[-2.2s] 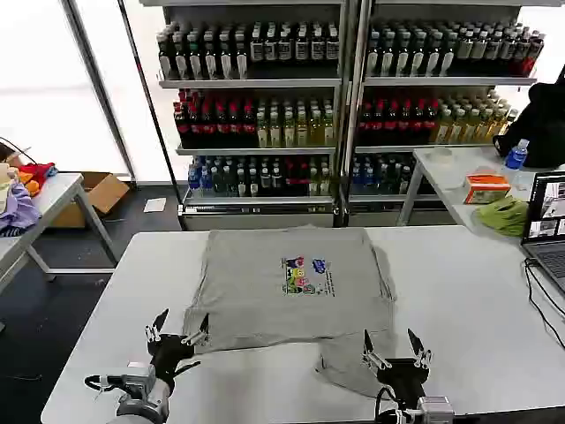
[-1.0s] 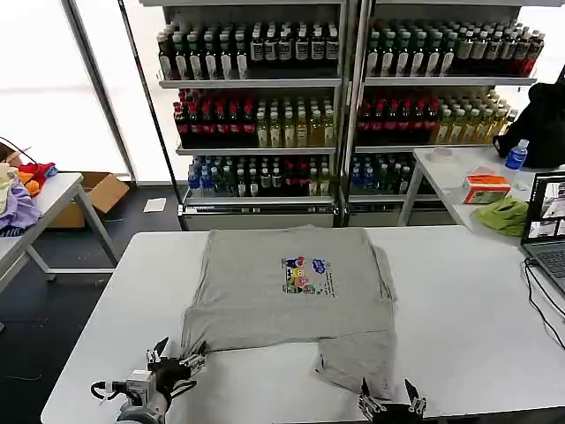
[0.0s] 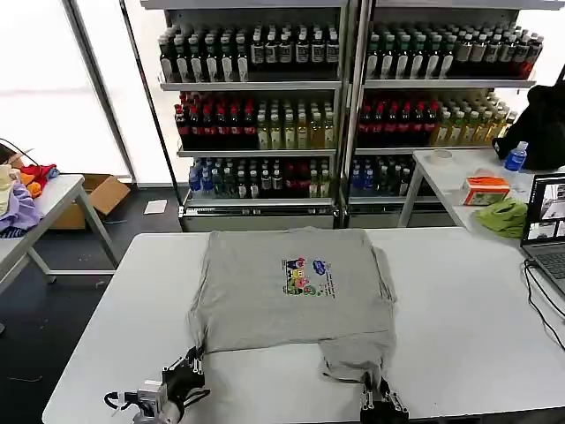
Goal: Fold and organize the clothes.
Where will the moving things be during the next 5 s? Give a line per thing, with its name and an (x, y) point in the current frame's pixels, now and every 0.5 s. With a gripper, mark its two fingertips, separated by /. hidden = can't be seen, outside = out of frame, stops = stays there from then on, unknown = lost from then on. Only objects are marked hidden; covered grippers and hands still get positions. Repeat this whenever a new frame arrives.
gray printed shirt: (298, 296) (297, 293) (295, 285) (295, 277) (294, 269) (292, 264) stops
robot's left gripper: (205, 354)/(205, 354) (206, 344)/(206, 344) (196, 310)/(196, 310) (200, 291)/(200, 291) (205, 278)/(205, 278) (201, 273)/(201, 273) (203, 272)/(203, 272) (196, 274)/(222, 272) (187, 270)/(214, 268) (184, 272)/(212, 271) (187, 286)/(215, 286)
robot's right gripper: (372, 381)/(372, 381) (371, 349)/(371, 349) (369, 306)/(369, 306) (369, 278)/(369, 278) (362, 265)/(362, 265) (358, 250)/(358, 250) (357, 245)/(357, 245) (342, 254)/(369, 251) (346, 249)/(373, 250) (366, 260)/(396, 264) (376, 271)/(407, 275)

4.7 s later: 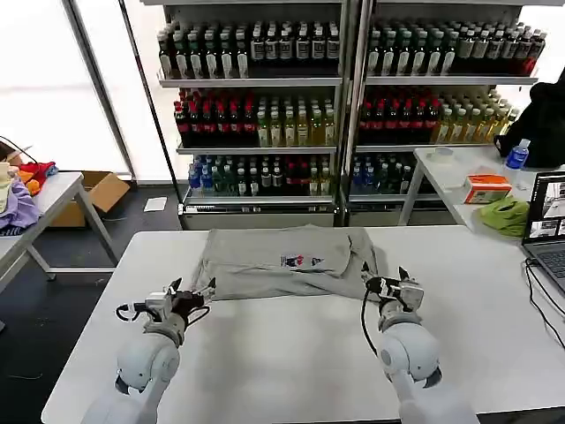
gray printed shirt: (291, 263) (291, 263) (291, 263) (291, 263) (292, 265) (294, 270) (296, 284) (302, 306) (304, 322) stops
robot's left gripper: (187, 279)/(215, 279) (187, 288)/(215, 288) (185, 291)/(213, 291) (200, 294)/(201, 294) (203, 298)/(203, 298) (203, 302)/(203, 302) (198, 314)/(198, 314) (195, 346)/(195, 346) (182, 371)/(216, 375) (191, 355)/(226, 358) (188, 320)/(223, 322)
robot's right gripper: (372, 265)/(402, 268) (376, 276)/(406, 280) (371, 283)/(400, 285) (385, 295)/(385, 295) (385, 302)/(385, 302) (390, 303)/(390, 303) (397, 311)/(397, 311) (411, 350)/(411, 350) (397, 362)/(435, 366) (408, 343)/(449, 347) (414, 277)/(453, 280)

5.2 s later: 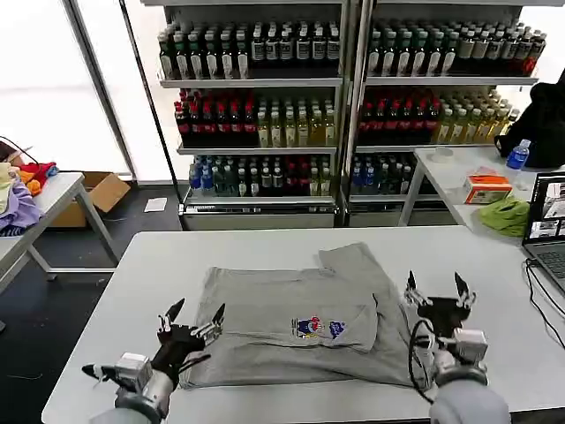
robot's left gripper: (191, 300)/(224, 305) (202, 270)/(230, 277) (200, 262)/(225, 267) (197, 264)/(222, 269) (200, 269)/(224, 273) (214, 273)/(214, 273) (214, 274)/(215, 274) (215, 264)/(215, 264) (210, 258)/(210, 258) (213, 270)/(213, 270) (209, 292)/(209, 292)
robot's right gripper: (407, 252)/(444, 250) (393, 222)/(423, 218) (378, 220)/(405, 216) (363, 231)/(389, 228) (355, 245)/(380, 241) (367, 257)/(367, 257) (366, 264)/(366, 264) (364, 253)/(364, 253) (362, 235)/(362, 235) (367, 254)/(367, 254) (394, 288)/(394, 288)

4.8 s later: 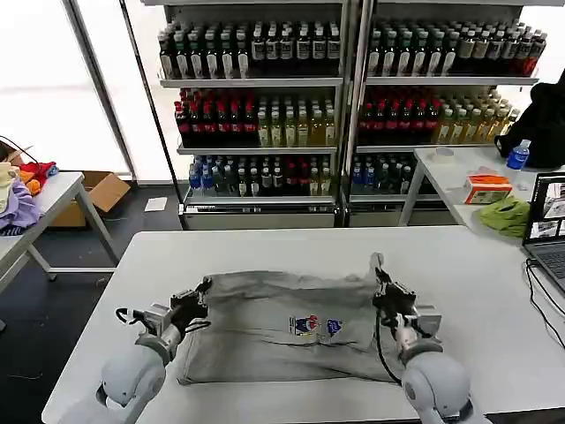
gray printed shirt: (300, 328) (301, 333) (303, 338) (304, 344) (304, 344) (304, 344) (304, 344) (305, 344) (253, 337) (162, 325) (191, 331)
robot's left gripper: (212, 283)/(212, 283) (207, 302)/(207, 302) (205, 313)/(212, 315) (193, 311)/(221, 319) (184, 305)/(215, 311) (186, 316)/(217, 318) (204, 327)/(204, 327) (207, 331)/(207, 331) (157, 311)/(157, 311) (67, 277)/(67, 277) (151, 290)/(151, 290)
robot's right gripper: (382, 276)/(382, 276) (397, 304)/(397, 304) (396, 322)/(396, 322) (385, 328)/(417, 328) (395, 307)/(430, 308) (392, 296)/(428, 297) (392, 292)/(429, 293) (397, 287)/(434, 289) (393, 283)/(429, 286) (391, 283)/(428, 286) (400, 288)/(437, 292)

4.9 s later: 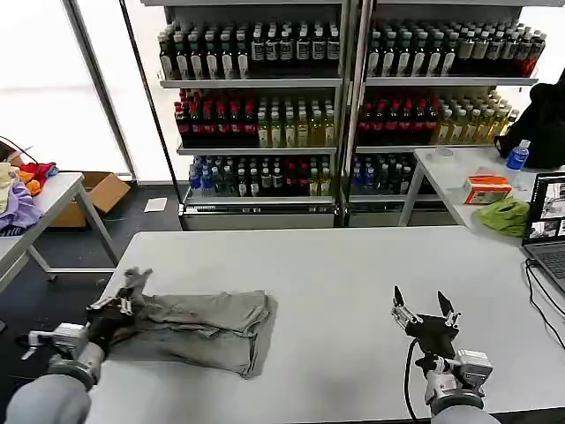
gray printed shirt: (187, 331) (205, 330) (210, 330) (211, 330) (212, 330) (212, 330) (212, 330) (212, 330) (213, 330) (211, 330) (169, 319)
robot's left gripper: (135, 285)/(135, 285) (196, 301)/(196, 301) (235, 302)/(235, 302) (237, 302)/(265, 311) (271, 306)/(299, 310) (214, 277)/(241, 276) (172, 288)/(200, 287) (162, 301)/(190, 300) (174, 311)/(174, 311) (181, 317)/(181, 317) (145, 298)/(145, 298)
robot's right gripper: (399, 286)/(436, 290) (407, 294)/(446, 300) (411, 303)/(450, 310) (407, 305)/(446, 312) (403, 303)/(440, 309) (387, 298)/(423, 302) (383, 298)/(418, 301) (383, 299)/(418, 303) (381, 302)/(416, 306) (384, 302)/(420, 306) (385, 297)/(421, 301)

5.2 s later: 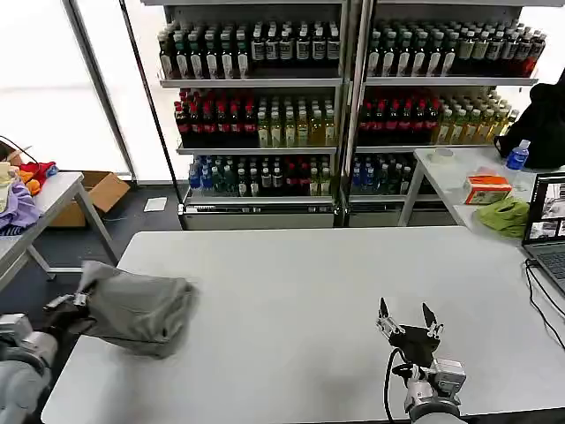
gray printed shirt: (132, 309) (117, 309) (190, 309) (227, 308) (237, 309) (247, 311) (258, 312) (264, 310) (271, 308) (281, 306) (296, 301)
robot's left gripper: (99, 284)/(99, 284) (96, 276)/(96, 276) (223, 289)/(223, 289) (255, 280)/(284, 288) (271, 266)/(299, 268) (225, 268)/(254, 268) (200, 273)/(230, 274) (188, 274)/(218, 274) (184, 275)/(214, 274) stops
robot's right gripper: (382, 297)/(417, 300) (386, 297)/(421, 301) (378, 309)/(413, 313) (368, 316)/(403, 319) (361, 313)/(395, 314) (339, 304)/(369, 308) (310, 297)/(336, 303) (306, 299)/(310, 300) (307, 302)/(307, 302) (339, 283)/(339, 283) (353, 274)/(380, 274)

